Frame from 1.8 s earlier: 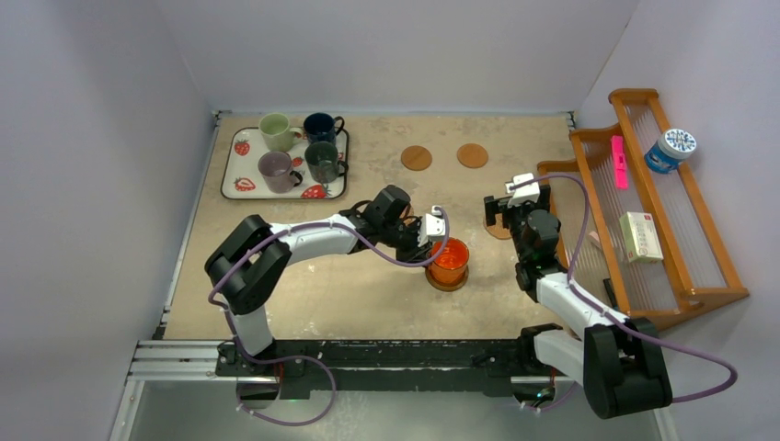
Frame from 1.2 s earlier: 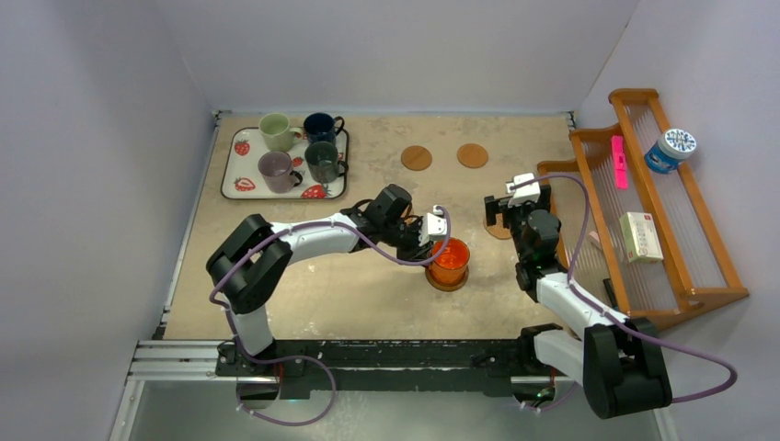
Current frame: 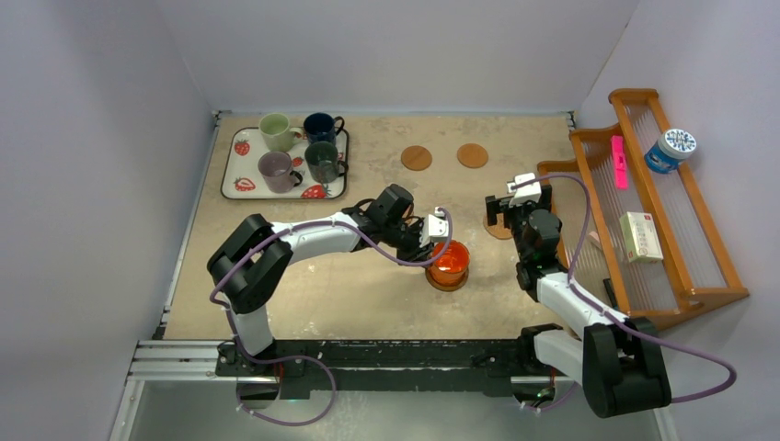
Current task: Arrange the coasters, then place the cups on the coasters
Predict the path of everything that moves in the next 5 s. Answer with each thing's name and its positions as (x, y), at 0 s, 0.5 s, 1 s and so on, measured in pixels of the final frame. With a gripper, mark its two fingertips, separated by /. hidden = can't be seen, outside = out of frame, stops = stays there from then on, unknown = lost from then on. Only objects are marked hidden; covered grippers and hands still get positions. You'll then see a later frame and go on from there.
robot's left gripper: (432, 258)/(432, 265) (433, 258)/(433, 266) (433, 259)/(433, 266) (434, 254)/(433, 269) (433, 243)/(431, 273) (425, 195)/(430, 236) (362, 147)/(385, 181) (297, 129)/(331, 142) (284, 152)/(318, 157) (270, 160)/(305, 163) (269, 155)/(305, 160)
robot's right gripper: (492, 196)/(528, 188) (492, 197)/(528, 189) (492, 197)/(529, 189) (492, 197)/(529, 189) (492, 197)/(529, 189) (492, 197)/(529, 189) (488, 201)/(523, 192) (483, 199)/(517, 188) (472, 197)/(503, 181) (461, 164)/(490, 146) (413, 137)/(438, 117)

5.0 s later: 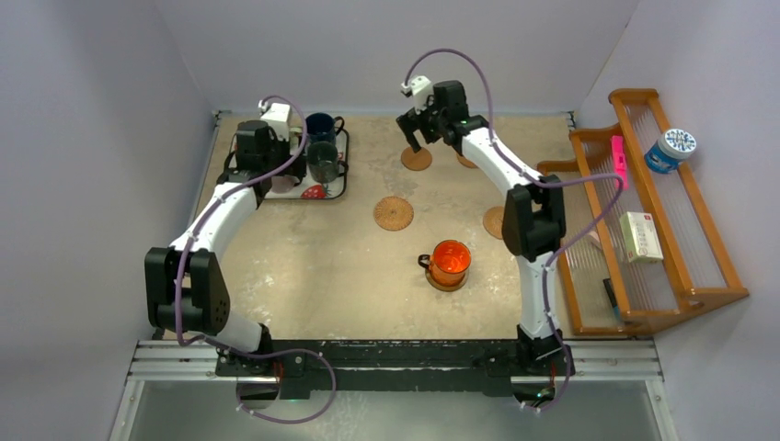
robot's left gripper: (269, 154)/(304, 160) (270, 153)/(305, 159) (272, 155)/(307, 161) (274, 154)/(309, 161) (274, 154)/(309, 162) (274, 155)/(309, 162) (266, 163)/(301, 169) (265, 161)/(299, 165) (264, 164)/(298, 168) (253, 167)/(288, 173) (262, 168)/(297, 174)
robot's right gripper: (410, 140)/(434, 120) (404, 164)/(427, 145) (407, 168)/(430, 149) (407, 166)/(429, 147) (408, 166)/(429, 145) (404, 162)/(425, 140) (404, 155)/(426, 130) (420, 198)/(441, 173) (423, 204)/(444, 177) stops

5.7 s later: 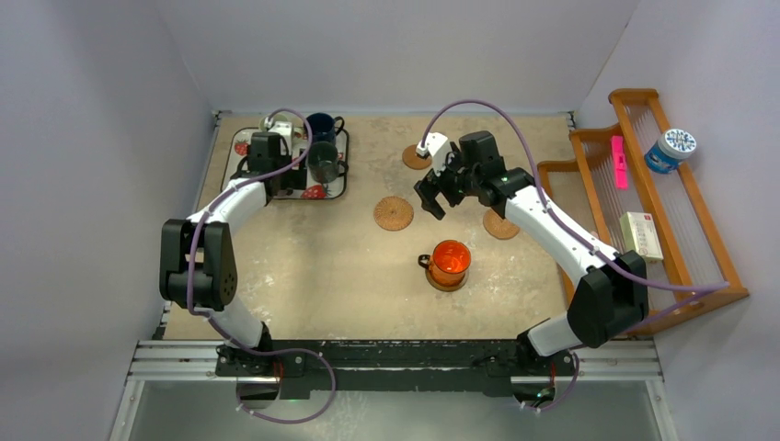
mauve mug: (278, 172) (276, 172) (275, 172) (273, 172) (274, 172) (274, 172) (270, 168) (274, 144) (322, 111) (369, 116) (375, 132)
robot's left gripper: (266, 176)/(300, 179) (255, 181)/(291, 183) (247, 183)/(281, 183) (257, 186)/(276, 185) (260, 183)/(276, 183) (266, 185)/(271, 185) (260, 180)/(266, 180) (263, 153)/(269, 153) (313, 126)/(319, 127) (363, 122)/(368, 124) (366, 142)/(371, 144)

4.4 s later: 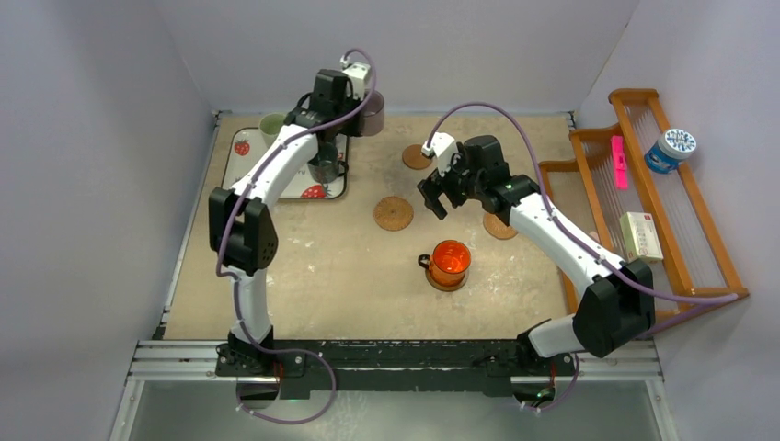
mauve mug: (368, 113) (375, 131) (375, 140) (374, 151) (376, 153) stops
robot's left gripper: (357, 122)/(363, 124) (366, 140)/(371, 142) (367, 149)/(372, 151) (367, 159)/(373, 160) (368, 169)/(377, 171) (371, 172)/(385, 175) (381, 177)/(399, 182) (349, 130)/(384, 141) (253, 140)/(293, 141) (210, 185)/(247, 179) (212, 183)/(250, 176)
robot's right gripper: (426, 203)/(449, 177) (426, 202)/(449, 175) (427, 201)/(450, 174) (428, 201)/(451, 175) (428, 201)/(452, 175) (427, 203)/(451, 177) (427, 201)/(450, 175) (416, 169)/(443, 148) (406, 165)/(433, 148) (373, 168)/(398, 150) (373, 178)/(398, 163)

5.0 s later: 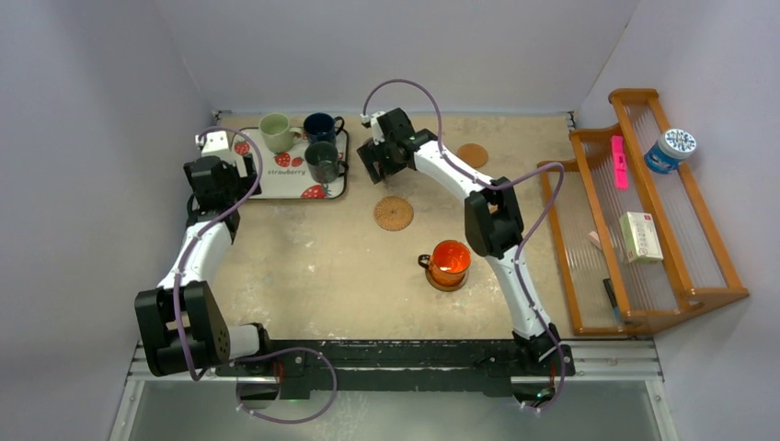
mauve mug: (379, 156) (379, 156) (378, 156) (375, 155) (381, 144) (398, 121) (428, 113) (449, 116) (471, 120) (478, 124) (477, 128)
robot's left gripper: (212, 182)/(250, 176) (215, 182)/(253, 176) (216, 181)/(254, 176) (217, 181)/(254, 176) (218, 185)/(255, 180) (219, 184)/(257, 179) (223, 183)/(260, 179) (226, 182)/(263, 179) stops
robot's right gripper: (373, 178)/(398, 163) (374, 177)/(394, 166) (381, 172)/(387, 169) (383, 171)/(387, 169) (385, 165)/(389, 163) (403, 144)/(407, 141) (436, 138)/(440, 136) (459, 141)/(463, 139) (480, 140)/(484, 138) (483, 146)/(488, 145) (482, 148)/(486, 147)

